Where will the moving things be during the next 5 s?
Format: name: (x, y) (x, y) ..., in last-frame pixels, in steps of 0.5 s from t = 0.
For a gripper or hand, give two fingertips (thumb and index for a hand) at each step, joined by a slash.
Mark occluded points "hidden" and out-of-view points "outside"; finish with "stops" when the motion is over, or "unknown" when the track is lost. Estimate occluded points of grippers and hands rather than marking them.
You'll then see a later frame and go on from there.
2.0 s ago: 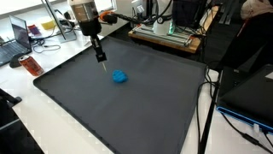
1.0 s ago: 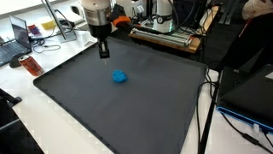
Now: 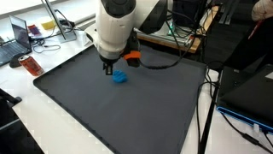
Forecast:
thin wooden stick: (110, 73) (110, 75) (108, 77) (107, 75) (109, 70) (110, 59) (112, 51) (117, 48) (121, 49) (123, 53) (123, 60)
gripper: (107, 67)/(107, 69) (108, 68)/(108, 70) (107, 68)/(107, 71) (106, 67)/(106, 69) (109, 62)/(109, 64) (109, 52)/(109, 54) (114, 45)/(114, 47) (118, 40)/(118, 42) (122, 41)/(122, 42) (121, 44)/(122, 46) (121, 51)/(122, 53)

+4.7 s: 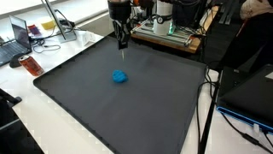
thin wooden stick: (123, 55) (122, 62) (120, 68) (120, 72) (120, 75) (121, 71) (121, 67) (121, 65) (123, 64) stops
gripper: (121, 47)/(122, 48) (121, 54)/(122, 55) (118, 61)/(119, 62) (118, 66)/(119, 68) (118, 69)/(119, 71) (119, 67)/(120, 68) (119, 59)/(120, 60) (119, 57)/(120, 58) (123, 56)/(124, 58) stops

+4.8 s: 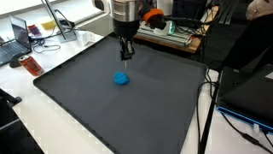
thin wooden stick: (126, 64) (123, 64) (122, 68) (122, 74) (121, 81) (119, 84) (117, 84) (115, 82) (112, 79) (110, 76) (112, 76)
gripper: (125, 57)/(126, 59) (123, 56)/(124, 58) (122, 61)/(123, 64) (120, 65)/(120, 68) (120, 70)/(120, 73) (118, 74)/(118, 77) (116, 74)/(116, 77) (113, 71)/(113, 74) (109, 67)/(110, 70) (107, 66)/(108, 69) (107, 68)/(108, 70)

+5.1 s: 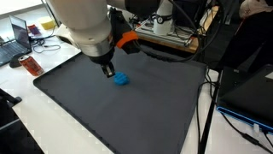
thin wooden stick: (112, 76) (115, 73) (118, 69) (118, 68) (118, 67) (114, 68) (112, 70) (112, 73) (112, 78) (111, 82) (111, 82)
human hand: outside outside outside outside outside outside (233, 1)/(230, 4) (237, 4)/(232, 9) (235, 5)/(230, 11) (232, 5)/(228, 12) outside
gripper: (107, 69)/(108, 71) (112, 68)/(114, 70) (115, 63)/(117, 65) (115, 60)/(117, 61) (115, 59)/(116, 60) (109, 60)/(110, 61) (107, 62)/(108, 63) (107, 66)/(108, 66) (108, 70)/(108, 71) (107, 76)/(107, 76) (106, 77)/(107, 78)

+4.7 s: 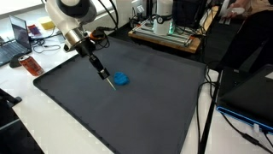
thin wooden stick: (111, 84) (112, 82) (113, 80) (114, 77) (118, 71) (119, 68) (121, 67) (123, 67) (126, 68) (130, 68) (131, 67)
gripper: (106, 77)/(107, 77) (106, 77)/(107, 77) (107, 75)/(107, 75) (109, 69)/(110, 70) (115, 63)/(116, 64) (118, 60)/(119, 61) (120, 59)/(121, 60) (122, 58)/(123, 60) (127, 62)/(128, 63) (131, 61)/(132, 62) (132, 59)/(134, 60)

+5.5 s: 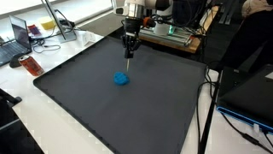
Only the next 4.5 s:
thin wooden stick: (128, 65) (124, 64) (127, 65) (125, 67) (124, 69) (124, 72) (124, 73) (124, 75) (124, 76) (128, 73)
gripper: (128, 57)/(130, 58) (125, 56)/(126, 57) (127, 57)/(129, 58) (125, 59)/(127, 60) (125, 62)/(126, 62) (125, 65)/(126, 66) (124, 67)/(126, 68) (124, 69)/(125, 70) (124, 68)/(125, 70) (128, 66)/(130, 67)

